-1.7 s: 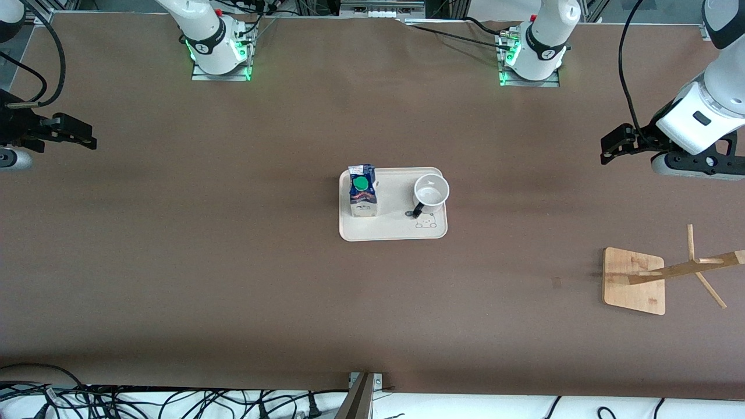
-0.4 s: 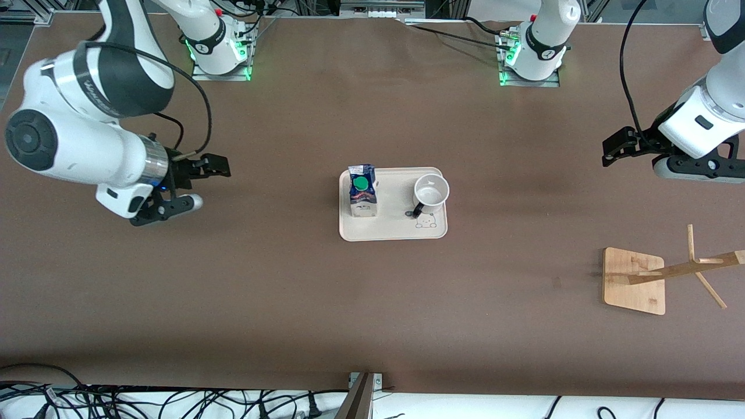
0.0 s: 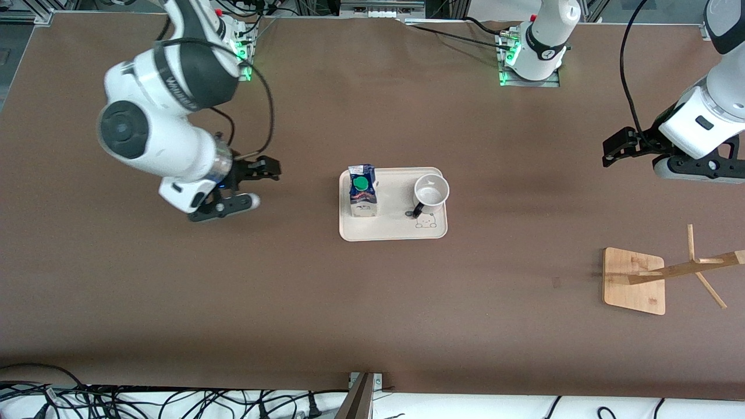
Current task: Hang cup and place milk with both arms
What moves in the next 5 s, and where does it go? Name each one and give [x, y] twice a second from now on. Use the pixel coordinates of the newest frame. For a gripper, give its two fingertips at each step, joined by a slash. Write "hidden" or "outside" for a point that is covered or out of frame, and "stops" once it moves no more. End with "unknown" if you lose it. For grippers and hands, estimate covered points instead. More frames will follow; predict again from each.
robot's right gripper: [238, 186]/[275, 177] [287, 175]/[324, 171] [320, 167]/[356, 166] [331, 165]/[366, 166] [339, 174]/[373, 175] [340, 178]/[375, 179] [340, 186]/[373, 187] [344, 191]/[378, 192] [346, 192]/[379, 193] [347, 190]/[380, 190] [348, 186]/[374, 187]

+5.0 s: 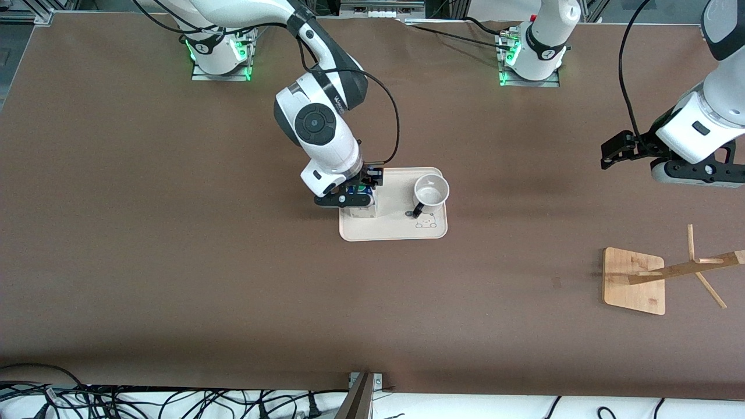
blue and white milk carton: [363, 191] [360, 192] [341, 191] [281, 200] [220, 196] [186, 188] [173, 195] [169, 202] [177, 198] [183, 187] [183, 186]
white smiley mug: [431, 193] [431, 193] [431, 193] [431, 193] [431, 193] [431, 193] [431, 193] [431, 193] [432, 194] [460, 207] [539, 232]
robot's left gripper: [604, 165]/[650, 168] [604, 165]/[650, 168] [595, 168]/[640, 172] [574, 167]/[618, 173] [495, 160]/[534, 164] [420, 160]/[455, 168] [409, 167]/[440, 176] [405, 167]/[432, 179] [415, 174]/[425, 179] [430, 190]/[432, 191] [527, 214]/[530, 215]
robot's right gripper: [349, 186]/[373, 187] [356, 187]/[367, 187] [340, 179]/[352, 179] [269, 184]/[284, 185] [200, 193]/[216, 192] [170, 184]/[185, 183] [146, 190]/[162, 188] [151, 200]/[166, 198] [160, 195]/[173, 193] [165, 180]/[179, 178] [166, 179]/[179, 177]

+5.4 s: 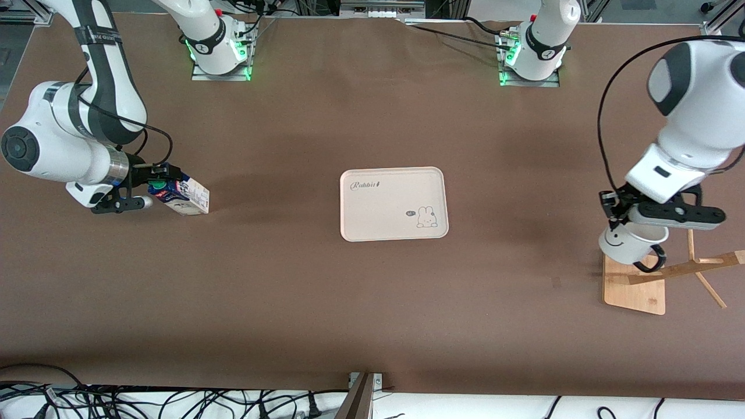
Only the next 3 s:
white smiley mug: [632, 244] [669, 244] [685, 245] [684, 254] [682, 266] stops
robot's left gripper: [610, 225]/[613, 225] [650, 226]/[654, 226] [671, 225]/[674, 225] [657, 224]/[679, 228] [616, 198]/[659, 211] [602, 147]/[646, 158] [607, 138]/[651, 144]
robot's right gripper: [156, 181]/[179, 178] [144, 184]/[175, 181] [94, 179]/[133, 174] [116, 171]/[157, 166] [135, 165]/[176, 158] [96, 153]/[144, 151] [61, 143]/[106, 145]

